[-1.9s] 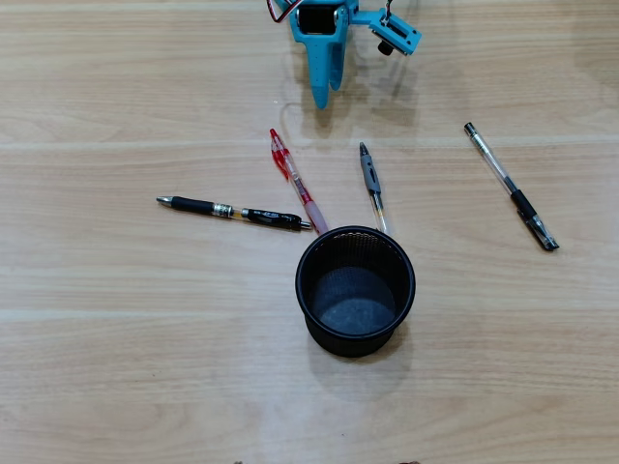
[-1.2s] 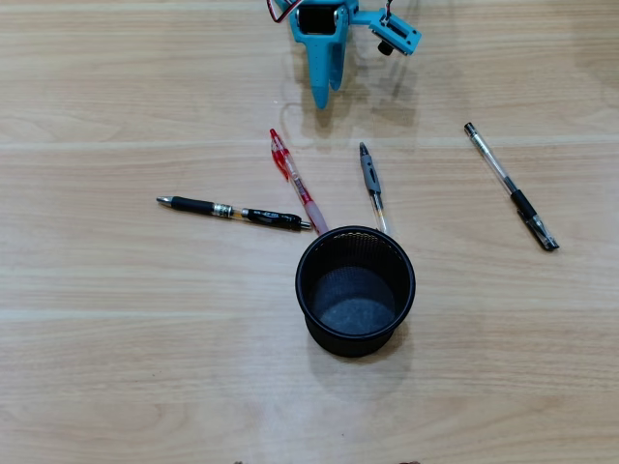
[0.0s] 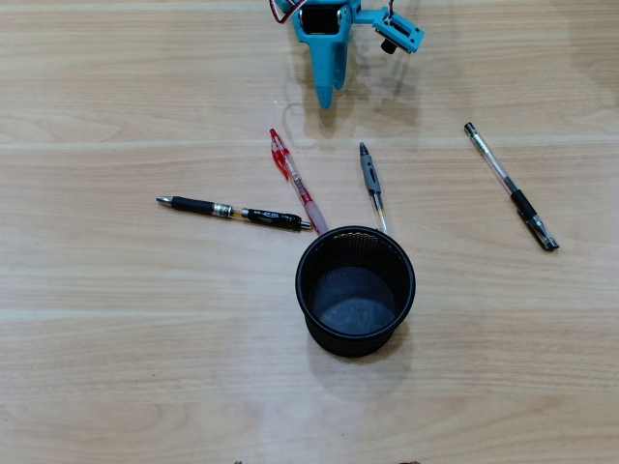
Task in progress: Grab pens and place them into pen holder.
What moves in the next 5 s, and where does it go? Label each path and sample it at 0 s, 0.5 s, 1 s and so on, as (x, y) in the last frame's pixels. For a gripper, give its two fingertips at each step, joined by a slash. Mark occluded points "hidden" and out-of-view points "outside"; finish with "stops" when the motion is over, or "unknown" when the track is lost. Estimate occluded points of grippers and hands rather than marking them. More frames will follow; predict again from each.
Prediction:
black retractable pen: (234, 213) (234, 213) (234, 213) (234, 213) (234, 213) (188, 199) (372, 188) (375, 288) (360, 305) stops
gripper: (336, 98)/(342, 86) (303, 26)/(321, 32) (210, 180)/(233, 159) (225, 193)/(249, 162) (241, 209)/(251, 190) (184, 205)/(190, 201) (342, 207)/(351, 207) (361, 296)/(369, 295) (342, 297)/(360, 295) (266, 130)/(275, 121) (297, 178)/(305, 168)

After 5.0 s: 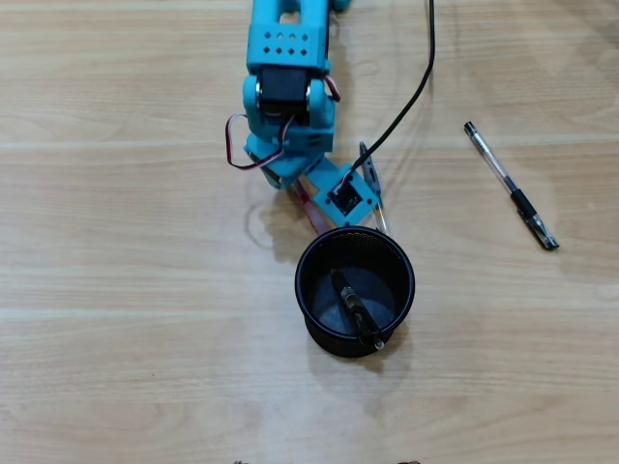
red pen: (300, 188) (287, 190) (249, 216) (387, 280) (376, 299) (364, 302) stops
clear pen with grey grip: (376, 196) (376, 196) (376, 196) (376, 196) (376, 196) (376, 196) (376, 196) (376, 196) (376, 196) (374, 205) (369, 228)
gripper: (297, 178)/(305, 168) (284, 193)/(287, 190) (198, 213)/(205, 212) (402, 300)/(409, 298) (394, 297)/(403, 294) (357, 249)/(370, 246) (390, 85)/(390, 85) (379, 164)/(380, 164) (393, 168)/(419, 150) (389, 197)/(417, 181) (379, 174)/(383, 172)

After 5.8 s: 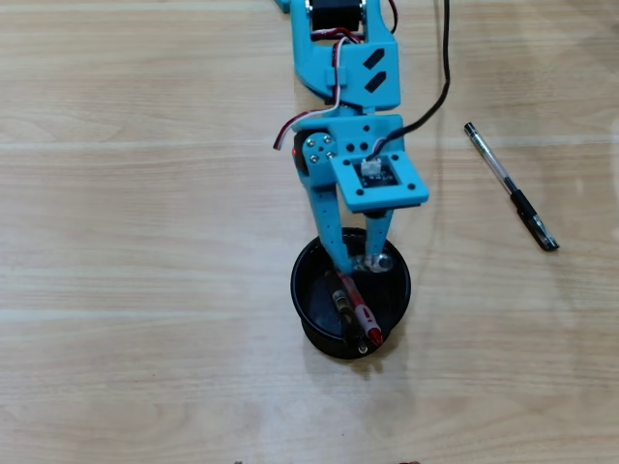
black retractable pen: (345, 311) (351, 309) (355, 308) (355, 308) (355, 308) (355, 308) (355, 308) (356, 308) stops
red pen: (361, 307) (366, 304) (369, 303) stops
clear pen with grey grip: (361, 264) (344, 297) (334, 317) stops
clear capped pen with black grip: (512, 188) (512, 188) (512, 188) (512, 188) (512, 188) (534, 194) (395, 242) (351, 279) (340, 312) (329, 316) (321, 313)
gripper: (349, 272)/(357, 271) (349, 274)/(366, 271) (520, 170)/(535, 149) (505, 144)/(521, 125) (518, 193)/(530, 179) (530, 212)/(534, 209) (347, 251)/(355, 250) (357, 292)/(365, 292) (337, 324)/(348, 323) (332, 285)/(344, 284) (297, 16)/(304, 15)

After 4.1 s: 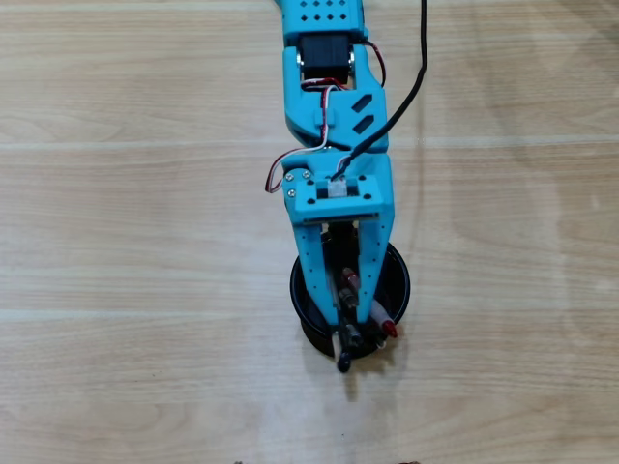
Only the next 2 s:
clear capped pen with black grip: (338, 318) (327, 315) (321, 313) stops
gripper: (336, 323)/(349, 322) (326, 217)/(337, 216) (295, 50)/(304, 47) (313, 89)/(321, 81) unknown

